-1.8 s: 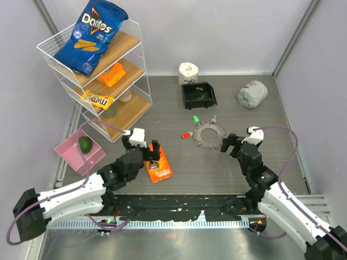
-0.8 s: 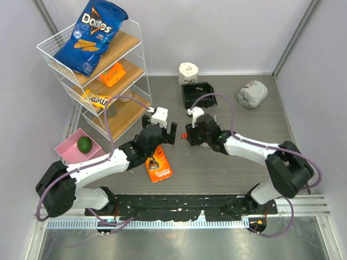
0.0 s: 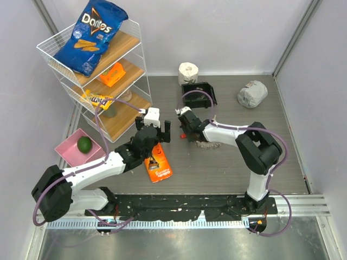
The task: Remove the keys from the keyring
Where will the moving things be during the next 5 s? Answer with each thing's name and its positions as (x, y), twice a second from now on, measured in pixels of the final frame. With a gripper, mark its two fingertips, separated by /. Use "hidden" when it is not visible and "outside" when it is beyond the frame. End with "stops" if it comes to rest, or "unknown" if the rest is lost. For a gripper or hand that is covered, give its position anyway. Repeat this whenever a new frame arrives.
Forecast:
large metal keyring with tagged keys: (209, 134) (207, 137) (201, 138) (196, 136) (193, 136) (189, 140) (187, 144) (186, 147) (183, 153) (186, 156) (183, 158)
robot's left gripper: (150, 124)/(168, 127) (151, 124)/(170, 127) (160, 126)/(177, 133) (177, 133)/(188, 146) (184, 137)/(191, 151) (183, 136)/(190, 150) (183, 137)/(186, 142) (182, 138)/(182, 138) (181, 142)/(181, 143) (180, 145)/(180, 145) (179, 147)/(179, 148)
robot's right gripper: (192, 137)/(194, 136) (192, 125)/(193, 124) (197, 137)/(197, 136) (195, 133)/(195, 133) (193, 136)/(193, 135) (189, 139)/(190, 139) (187, 143)/(187, 142) (188, 141)/(189, 139) (188, 140)/(194, 133) (187, 138)/(192, 132) (183, 144)/(187, 137)

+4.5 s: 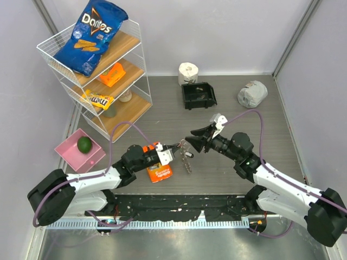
large metal keyring with tagged keys: (186, 156) (183, 159) (176, 151) (166, 155) (162, 164) (165, 163) (163, 162) (162, 162) (163, 161) (166, 160) (160, 161)
robot's left gripper: (180, 145)/(180, 146) (179, 147)/(179, 147) (172, 132)/(172, 132) (159, 143)/(159, 143) (161, 154)/(161, 154) (163, 151)/(163, 151) (162, 148)/(162, 149) (163, 149)/(163, 149) (163, 147)/(163, 147) (159, 151)/(159, 151) (158, 151)/(159, 151)
robot's right gripper: (186, 138)/(191, 132) (183, 143)/(187, 136) (201, 126)/(215, 122) (187, 142)/(195, 132) (181, 144)/(183, 133) (174, 142)/(174, 135) (169, 154)/(168, 148) (166, 155)/(166, 151) (166, 152)/(166, 151) (167, 152)/(167, 152) (168, 158)/(167, 150)

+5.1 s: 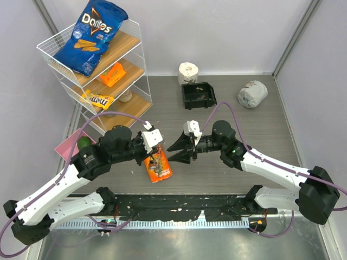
large metal keyring with tagged keys: (157, 161) (168, 167) (168, 167) (165, 162) (166, 164) (167, 165) (167, 164) (167, 160) (166, 162) (167, 161) (161, 159)
robot's left gripper: (158, 150)/(158, 150) (162, 155)/(162, 155) (163, 156)/(163, 156) (162, 154)/(162, 155) (159, 156)/(159, 156) (162, 158)/(162, 159) (165, 157)/(165, 158) (161, 153)/(161, 153) (159, 151)/(159, 152) (161, 153)/(161, 153) (156, 147)/(156, 147)
robot's right gripper: (168, 159)/(167, 150) (168, 158)/(167, 150) (167, 157)/(167, 153) (166, 155)/(166, 155) (167, 154)/(167, 154) (168, 153)/(168, 153) (168, 153)/(168, 153) (168, 153)/(168, 152) (166, 153)/(166, 153) (166, 155)/(166, 154) (162, 151)/(162, 151)

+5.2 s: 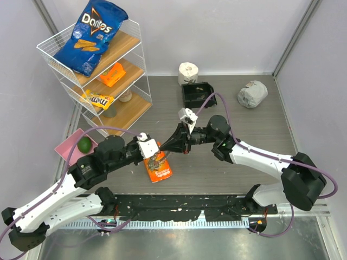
large metal keyring with tagged keys: (158, 158) (161, 153) (161, 154) (158, 155) (157, 156) (162, 160) (163, 161) (160, 160) (163, 159) (168, 156) (169, 158)
robot's left gripper: (153, 144)/(153, 144) (151, 139)/(151, 139) (154, 141)/(154, 141) (151, 143)/(152, 143) (157, 149)/(158, 150) (158, 150)/(158, 150) (159, 150)/(159, 150) (158, 150)/(158, 151) (155, 147)/(155, 148) (159, 148)/(160, 149) (160, 148)/(160, 149)
robot's right gripper: (160, 149)/(160, 148) (157, 147)/(157, 147) (157, 148)/(157, 148) (159, 151)/(158, 149) (163, 159)/(162, 151) (163, 155)/(163, 147) (161, 154)/(161, 148) (160, 153)/(160, 152) (162, 150)/(162, 149) (166, 146)/(166, 146) (166, 149)/(166, 148)

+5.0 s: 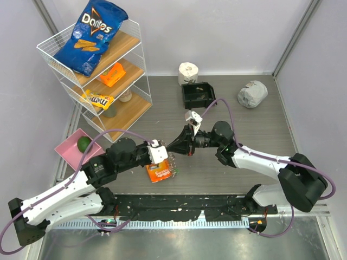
large metal keyring with tagged keys: (169, 158) (163, 156) (157, 156) (153, 158) (148, 158) (146, 158) (149, 156) (152, 155) (156, 155) (164, 166) (164, 167)
robot's left gripper: (159, 148)/(159, 148) (154, 143)/(155, 144) (149, 144)/(149, 144) (145, 143)/(145, 144) (143, 144)/(143, 144) (144, 145)/(144, 145) (146, 143)/(146, 143) (147, 143)/(147, 143) (152, 146)/(152, 146) (158, 154)/(158, 155) (158, 155)/(158, 155)
robot's right gripper: (166, 149)/(166, 148) (160, 148)/(160, 148) (154, 150)/(154, 149) (150, 151)/(150, 150) (147, 151)/(147, 151) (147, 158)/(147, 150) (156, 161)/(156, 151) (158, 156)/(159, 150) (163, 156)/(163, 150) (166, 152)/(167, 147) (160, 159)/(160, 153)

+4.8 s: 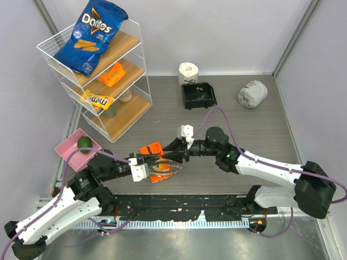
large metal keyring with tagged keys: (165, 167) (161, 167) (158, 168) (159, 168) (161, 168) (157, 169) (158, 162) (160, 163) (162, 165) stops
robot's left gripper: (159, 157)/(159, 157) (156, 153)/(156, 153) (157, 154)/(157, 155) (158, 155)/(158, 155) (157, 154)/(157, 154) (155, 152)/(156, 153) (152, 150)/(152, 150) (155, 152)/(155, 152) (157, 156)/(157, 156) stops
robot's right gripper: (162, 156)/(162, 150) (161, 162)/(160, 157) (158, 161)/(158, 157) (158, 159)/(158, 155) (158, 159)/(158, 157) (157, 156)/(157, 156) (158, 147)/(158, 147) (166, 145)/(166, 139) (164, 156)/(163, 150) (160, 162)/(159, 155) (160, 164)/(158, 159)

